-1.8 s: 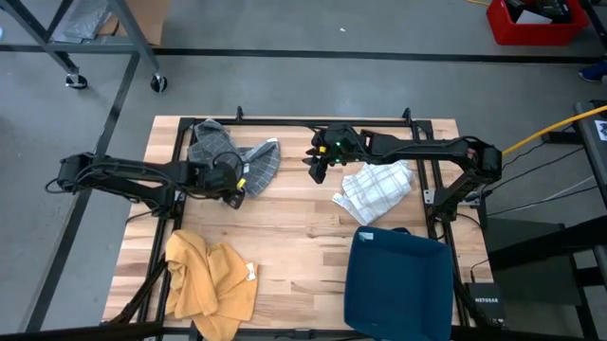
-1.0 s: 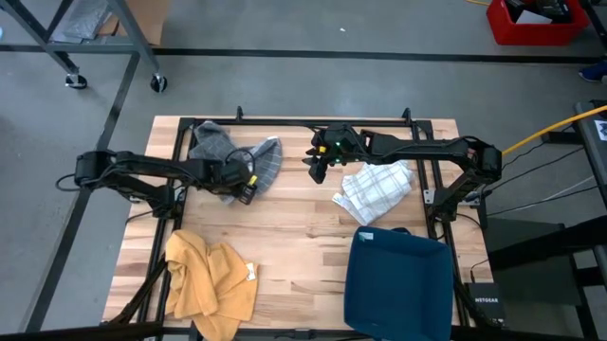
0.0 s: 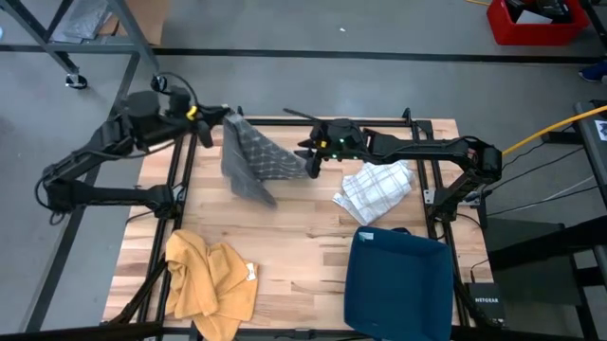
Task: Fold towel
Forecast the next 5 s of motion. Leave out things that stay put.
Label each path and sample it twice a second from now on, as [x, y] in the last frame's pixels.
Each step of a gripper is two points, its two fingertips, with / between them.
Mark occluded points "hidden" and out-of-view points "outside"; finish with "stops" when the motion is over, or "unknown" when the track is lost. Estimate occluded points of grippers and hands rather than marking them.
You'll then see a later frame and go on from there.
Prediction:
gray checked towel: [255, 159] [234, 139] [227, 127] [232, 121] [235, 125] [234, 135] [240, 143] [252, 150] [246, 162] stops
robot's left gripper: [231, 109]/[231, 109] [208, 75]/[208, 75] [205, 58]/[205, 58] [210, 49]/[210, 49] [219, 60]/[219, 60] [216, 77]/[216, 77] [220, 79]/[220, 79] [232, 94]/[232, 94] [225, 107]/[225, 107] stops
robot's right gripper: [294, 152]/[298, 145] [293, 151]/[297, 145] [276, 175]/[280, 170] [263, 190]/[265, 184] [261, 174]/[265, 169] [264, 183]/[264, 175] [262, 178]/[262, 169] [266, 148]/[268, 140] [263, 146]/[268, 137] [257, 173]/[258, 164] [258, 167]/[261, 161]

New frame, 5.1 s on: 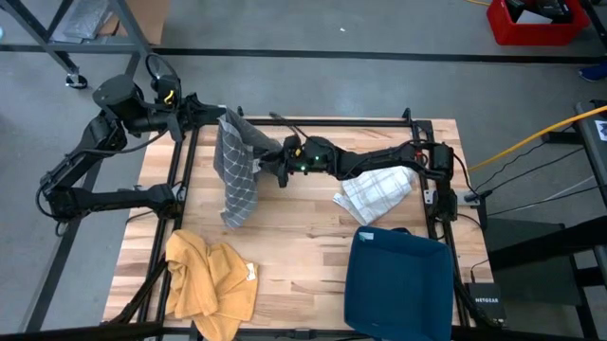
gray checked towel: [243, 163] [245, 171] [249, 175] [251, 176] [250, 178] [249, 179] [243, 179] [242, 182] [246, 189] [250, 196] [247, 203]
robot's left gripper: [227, 112]/[227, 112] [230, 121]/[230, 121] [243, 126]/[243, 126] [241, 124]/[241, 124] [241, 124]/[241, 124] [237, 131]/[237, 131] [221, 128]/[221, 128] [217, 137]/[217, 137] [237, 150]/[237, 150] [240, 161]/[240, 161] [234, 168]/[234, 168]
robot's right gripper: [259, 163]/[261, 158] [259, 157]/[261, 154] [260, 163]/[261, 160] [261, 170]/[261, 167] [258, 180]/[258, 178] [256, 176]/[256, 176] [256, 175]/[256, 175] [258, 180]/[258, 178] [256, 186]/[258, 180] stops

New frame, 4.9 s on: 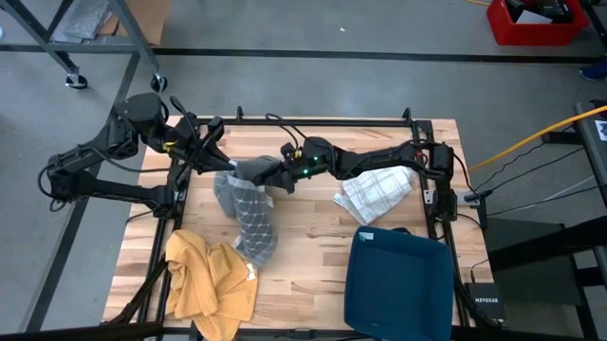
gray checked towel: [248, 203] [244, 205] [243, 206] [244, 207] [244, 206] [243, 204] [243, 205] [243, 205] [242, 205] [244, 196] [250, 164]
robot's left gripper: [234, 168]/[234, 168] [234, 168]/[234, 168] [234, 168]/[234, 168] [234, 169]/[234, 169] [234, 169]/[234, 169] [234, 169]/[234, 169] [234, 169]/[234, 169] [234, 169]/[234, 169] [234, 169]/[234, 169] [235, 165]/[235, 165] [225, 90]/[225, 90]
robot's right gripper: [260, 183]/[261, 179] [256, 191]/[257, 188] [257, 194]/[256, 191] [260, 198]/[258, 195] [262, 193]/[258, 190] [256, 184]/[255, 180] [259, 192]/[257, 188] [259, 212]/[256, 208] [254, 205]/[252, 201] [255, 201]/[254, 200] [276, 145]/[276, 145]

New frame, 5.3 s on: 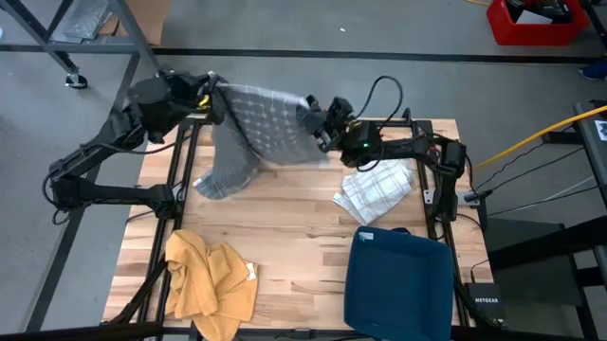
gray checked towel: [257, 132] [260, 140] [264, 131] [265, 116] [271, 128] [284, 142] [291, 136] [298, 142] [300, 150] [304, 144] [308, 142]
robot's left gripper: [214, 73]/[219, 77] [226, 71]/[234, 77] [228, 66]/[236, 71] [232, 53]/[240, 58] [231, 46]/[239, 51] [260, 128]/[264, 133] [288, 162]/[293, 167] [240, 158]/[247, 162] [267, 183]/[273, 184] [302, 199]/[305, 197] [324, 192]/[327, 191]
robot's right gripper: [294, 105]/[294, 105] [305, 91]/[305, 91] [305, 75]/[305, 75] [307, 67]/[307, 67] [304, 70]/[304, 70] [305, 67]/[305, 67] [310, 69]/[310, 69] [318, 72]/[318, 72] [320, 79]/[320, 79] [341, 49]/[341, 49] [335, 65]/[335, 65]

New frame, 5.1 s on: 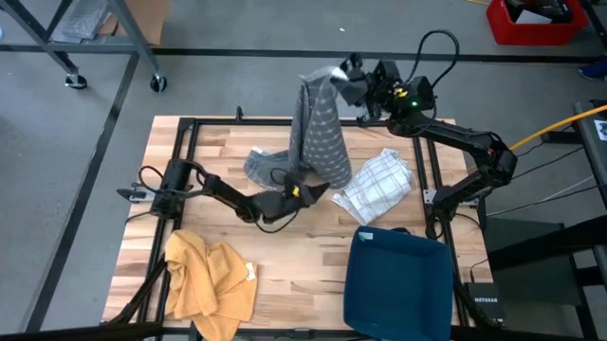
gray checked towel: [309, 142] [310, 161] [320, 161] [314, 173] [309, 165] [309, 144] [303, 145] [296, 151] [299, 158] [306, 163] [299, 160]
robot's left gripper: [329, 187]/[330, 187] [328, 207]/[326, 211] [314, 194]/[310, 198] [289, 116]/[288, 121] [298, 114]/[298, 118] [308, 177]/[309, 181] [304, 164]/[307, 167] [286, 144]/[290, 147] [303, 161]/[303, 162] [311, 178]/[311, 178] [284, 169]/[284, 169]
robot's right gripper: [331, 77]/[331, 77] [325, 118]/[325, 118] [341, 103]/[341, 103] [316, 127]/[316, 127] [310, 97]/[310, 97] [321, 68]/[321, 68] [315, 76]/[315, 76] [313, 109]/[313, 109] [320, 121]/[320, 121] [321, 119]/[321, 119] [318, 125]/[318, 125]

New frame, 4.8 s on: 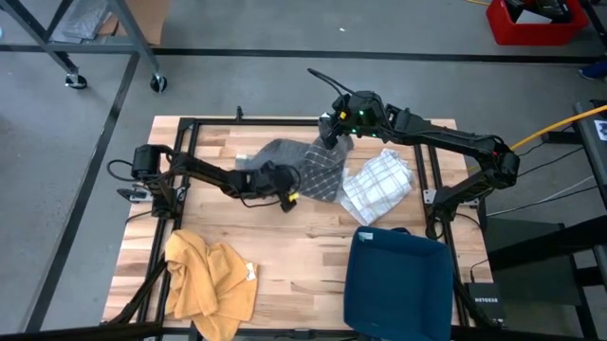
robot's left gripper: [294, 182]/[294, 183] [283, 157]/[283, 157] [303, 176]/[303, 176] [315, 185]/[315, 185] [311, 201]/[311, 201] [289, 226]/[289, 226] [279, 213]/[279, 213] [294, 211]/[295, 214] [295, 221]/[296, 232] [298, 216]/[300, 227] [301, 211]/[303, 222]

